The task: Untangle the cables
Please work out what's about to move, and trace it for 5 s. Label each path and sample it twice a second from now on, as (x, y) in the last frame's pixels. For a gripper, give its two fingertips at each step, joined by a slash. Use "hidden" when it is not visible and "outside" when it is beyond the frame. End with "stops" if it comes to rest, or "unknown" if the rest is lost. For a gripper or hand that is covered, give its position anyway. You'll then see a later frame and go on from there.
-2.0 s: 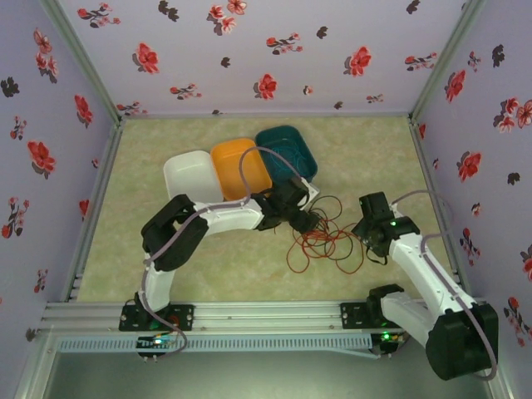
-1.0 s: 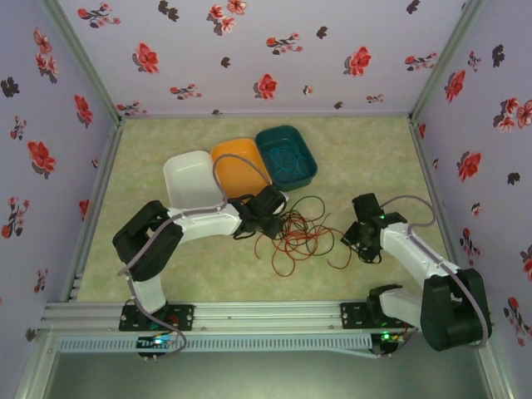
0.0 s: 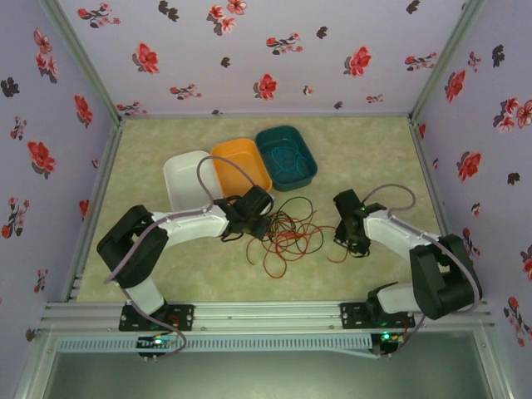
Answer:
red cable: (326, 241) (338, 229) (366, 202) (373, 176) (356, 161) (332, 149) (305, 136) (282, 113) (262, 115) (251, 132) (246, 150)
robot's left gripper: (261, 224)/(262, 224) (260, 222)/(260, 222) (258, 225)/(258, 225) (257, 220)/(263, 223) (251, 206)/(269, 213) (227, 184)/(257, 192) (186, 177)/(218, 174) (176, 179)/(207, 171) stops
robot's right gripper: (346, 243)/(350, 246) (364, 231)/(364, 232) (394, 202)/(394, 202) (403, 175)/(404, 176) (381, 156)/(382, 156) (350, 146)/(351, 146) (322, 123)/(323, 123) (306, 87)/(307, 87) (280, 100)/(281, 100) (270, 108)/(271, 108) (261, 133)/(261, 133)

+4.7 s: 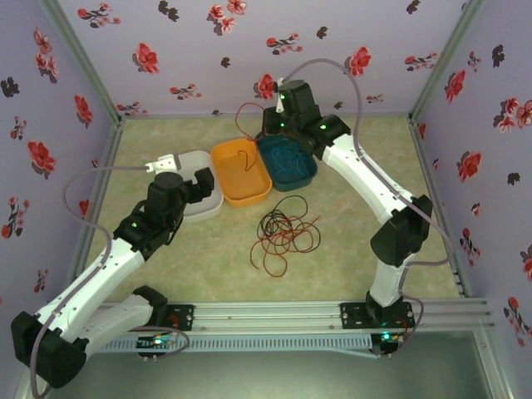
red cable: (249, 137) (243, 158) (242, 166) (241, 172) (241, 177) stops
red cable: (283, 242) (283, 242) (283, 242) (283, 242) (283, 242) (283, 242) (283, 242) (283, 242) (285, 240) (295, 234) (302, 225)
robot's left gripper: (172, 178)/(203, 170) (173, 178)/(204, 170) (175, 179)/(206, 171) (177, 180)/(208, 172) (184, 182)/(214, 176) (230, 197)/(258, 201) (233, 198)/(262, 201) (231, 198)/(260, 200) (231, 198)/(260, 199) (240, 195)/(268, 201) (275, 205)/(291, 224)
robot's right gripper: (266, 117)/(267, 117) (257, 138)/(258, 138) (250, 154)/(250, 154) (246, 160)/(257, 157) (264, 158)/(293, 153) (297, 192)/(324, 195) (288, 212)/(298, 216) (281, 218)/(290, 222) (285, 221)/(285, 221) (296, 209)/(297, 209) (302, 197)/(303, 198)

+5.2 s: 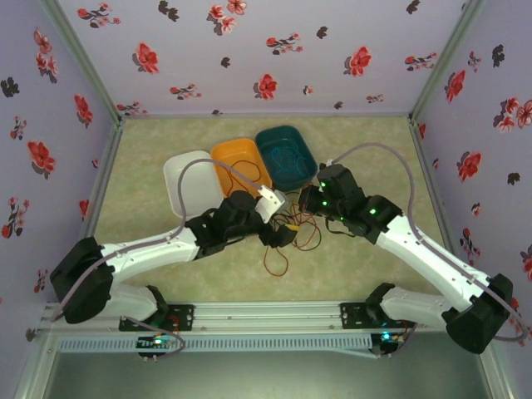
red cable: (303, 221) (305, 199) (302, 180) (299, 161) (289, 150) (268, 151) (247, 152) (239, 158) (241, 168) stops
red cable: (278, 248) (279, 246) (285, 246) (290, 247) stops
robot's left gripper: (283, 208)/(298, 228) (287, 203)/(301, 220) (288, 204)/(300, 219) (278, 205)/(294, 223) (204, 179)/(237, 185) (166, 182)/(200, 177) (164, 183)/(197, 177) (165, 184)/(198, 178) (170, 185)/(202, 179) stops
robot's right gripper: (302, 197)/(302, 197) (304, 179)/(305, 179) (316, 146)/(317, 146) (318, 125)/(319, 124) (285, 105)/(286, 105) (253, 96)/(254, 96) (235, 110)/(235, 110) (233, 130)/(233, 130) (232, 154)/(233, 154) (230, 161)/(232, 161) (226, 159)/(239, 156)

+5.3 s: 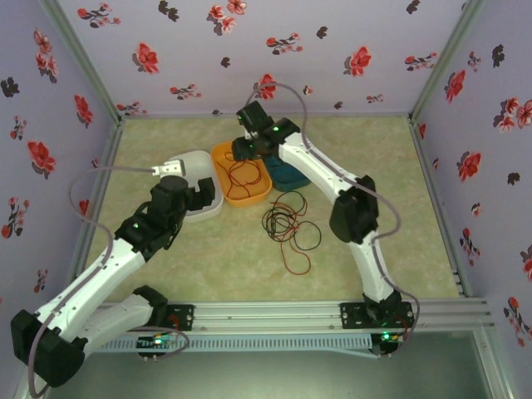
red cable: (288, 219) (288, 219) (288, 219) (285, 221) (281, 224) (278, 225) (278, 225) (278, 225) (278, 225) (284, 220) (290, 213)
red cable: (293, 247) (293, 247) (293, 247) (290, 249) (284, 254) stops
black cable: (289, 222) (289, 222) (289, 222) (286, 225) (280, 229) (275, 232) stops
robot's left gripper: (173, 185)/(205, 180) (198, 189)/(229, 187) (250, 205)/(277, 214) (271, 211)/(287, 219) (265, 229)/(267, 230) (254, 230)/(265, 235) (235, 216)/(261, 222) (224, 209)/(254, 214) (223, 208)/(252, 213) (221, 207)/(251, 212) (222, 201)/(252, 206)
robot's right gripper: (239, 154)/(254, 151) (282, 179)/(313, 179) (319, 194)/(350, 202) (327, 199)/(356, 209) (314, 209)/(342, 218) (297, 210)/(315, 216) (291, 215)/(303, 219) (291, 208)/(301, 210) (296, 212)/(303, 213) (307, 211)/(307, 211) (322, 184)/(323, 184)

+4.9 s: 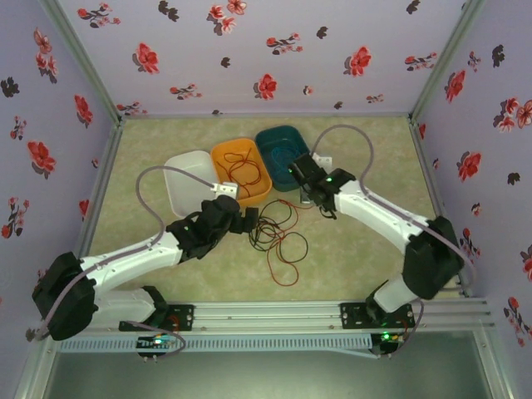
red cable: (288, 216) (294, 203) (289, 166) (266, 156) (253, 153) (245, 157) (242, 162) (241, 165) (241, 168) stops
robot's left gripper: (222, 203)/(252, 208) (224, 192)/(255, 199) (216, 191)/(247, 196) (200, 192)/(232, 193) (185, 196)/(217, 193) (178, 199)/(210, 195) (176, 199)/(208, 194) (177, 201)/(209, 196) (178, 201)/(210, 197) stops
robot's right gripper: (319, 190)/(320, 190) (329, 159)/(329, 159) (323, 119)/(323, 119) (295, 106)/(295, 106) (275, 103)/(275, 103) (261, 109)/(261, 109) (255, 123)/(256, 123) (253, 138)/(254, 138) (250, 156)/(252, 155) (250, 169)/(253, 168) (246, 171)/(256, 168)

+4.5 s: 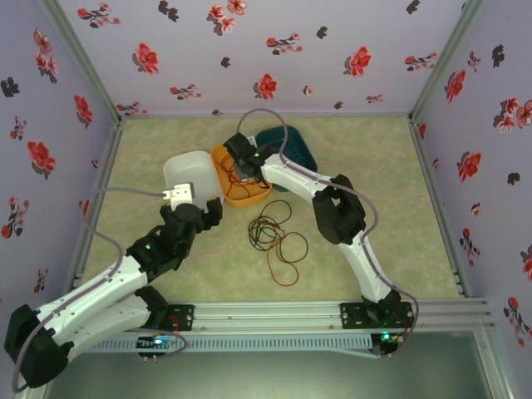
red cable: (281, 256) (281, 256) (281, 256) (281, 256) (281, 256) (281, 256) (284, 254) (288, 235) (296, 210) (307, 188) (305, 164)
robot's left gripper: (180, 202)/(212, 198) (182, 202)/(214, 199) (182, 202)/(214, 199) (186, 201)/(218, 198) (194, 196)/(225, 193) (195, 196)/(226, 192) (194, 197)/(225, 193) (194, 197)/(225, 193) (195, 194)/(226, 191) (197, 192)/(228, 189) (200, 189)/(231, 187)
robot's right gripper: (250, 169)/(253, 168) (246, 171)/(256, 168) (248, 162)/(264, 159) (280, 195)/(296, 193) (278, 238)/(292, 235) (275, 247)/(286, 245) (279, 245)/(280, 244) (281, 222)/(282, 222) (296, 201)/(297, 201) (315, 180)/(315, 180) (312, 153)/(313, 153)

